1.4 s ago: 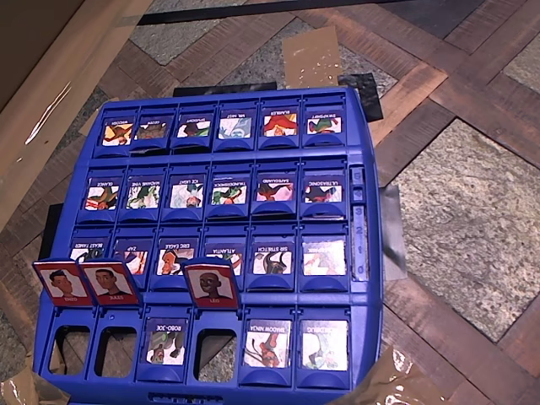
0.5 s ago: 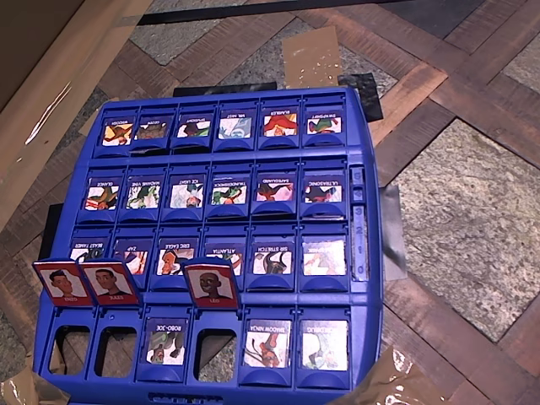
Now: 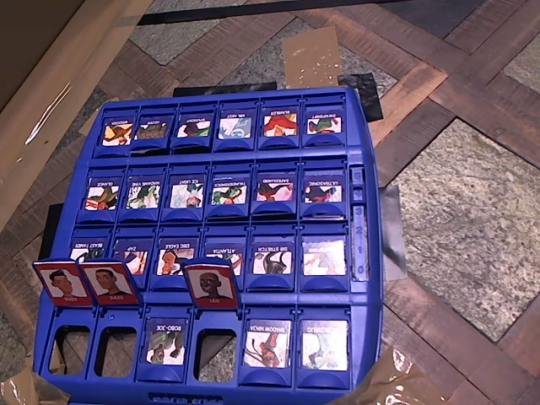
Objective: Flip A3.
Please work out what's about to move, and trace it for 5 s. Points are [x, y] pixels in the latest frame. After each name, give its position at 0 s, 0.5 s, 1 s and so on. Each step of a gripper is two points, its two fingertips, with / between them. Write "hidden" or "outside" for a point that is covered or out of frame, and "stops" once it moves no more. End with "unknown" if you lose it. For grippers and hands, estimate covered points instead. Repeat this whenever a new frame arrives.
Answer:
blue flip tile with Leo card: [211, 284] [211, 284] [211, 284] [211, 284] [211, 284] [211, 285] [212, 288] [214, 331] [214, 348] stops
red robot gripper: outside outside outside outside outside [203, 234]/[191, 230] [210, 255]/[199, 251] [205, 290]/[193, 287] [188, 234]/[176, 231] [93, 249]/[84, 239] outside

